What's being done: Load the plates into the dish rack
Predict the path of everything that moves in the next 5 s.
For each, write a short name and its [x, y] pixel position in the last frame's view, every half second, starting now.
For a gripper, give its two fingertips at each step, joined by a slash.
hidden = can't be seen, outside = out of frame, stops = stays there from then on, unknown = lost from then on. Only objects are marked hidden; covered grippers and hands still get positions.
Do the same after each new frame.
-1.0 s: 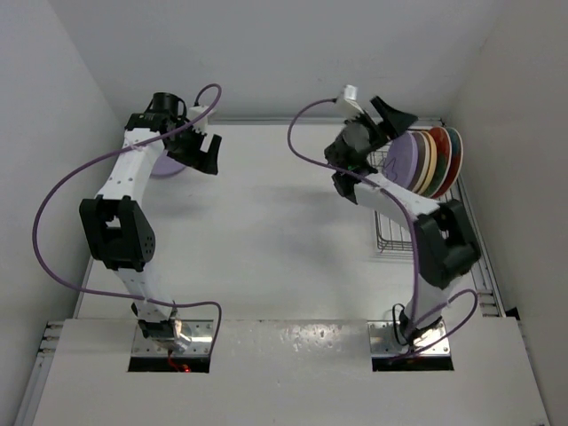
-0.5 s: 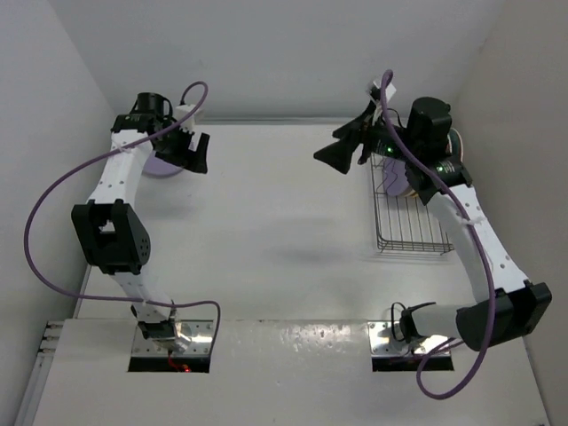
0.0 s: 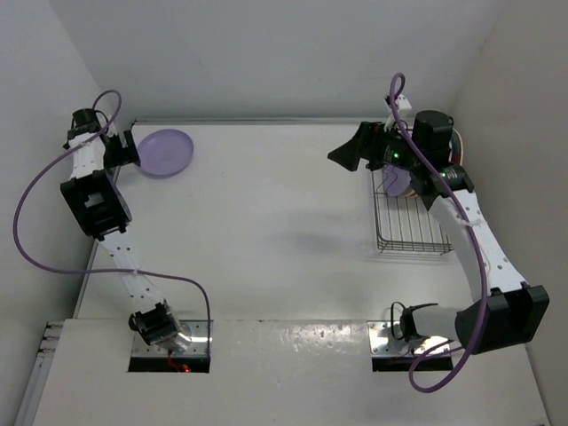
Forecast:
purple plate: [166, 153] [172, 147] [179, 141] [183, 141] [204, 155] [258, 178] [271, 187] [314, 166] [390, 134] [397, 141] [391, 162]
robot's left gripper: [113, 171]/[139, 164] [129, 170]/[154, 163] [124, 154]/[149, 144] [150, 156]/[175, 151] [173, 159]/[173, 159] [240, 148]/[240, 148] [251, 162]/[251, 162] [207, 137]/[231, 149] [178, 142]/[204, 148] [175, 145]/[200, 150] [175, 147]/[200, 152]
robot's right gripper: [331, 153]/[352, 150] [323, 152]/[347, 146] [304, 157]/[329, 147] [306, 164]/[331, 151] [309, 164]/[334, 151] [299, 181]/[324, 177] [295, 192]/[295, 192] [356, 155]/[357, 155] [424, 138]/[425, 138] [414, 144]/[415, 144] [400, 168]/[406, 168]

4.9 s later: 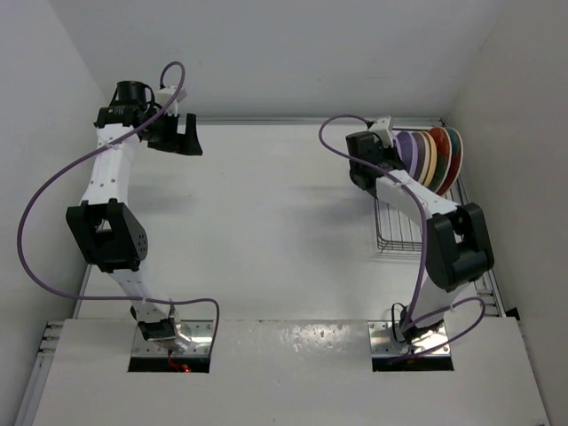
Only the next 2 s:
robot's left gripper: [175, 147]/[200, 152] [176, 148]/[200, 153] [170, 156]/[195, 161] [173, 206]/[199, 218] [169, 203]/[197, 214]
robot's right gripper: [404, 166]/[405, 166] [391, 160]/[419, 161] [415, 181]/[451, 193] [399, 237]/[427, 253] [391, 245]/[417, 262]

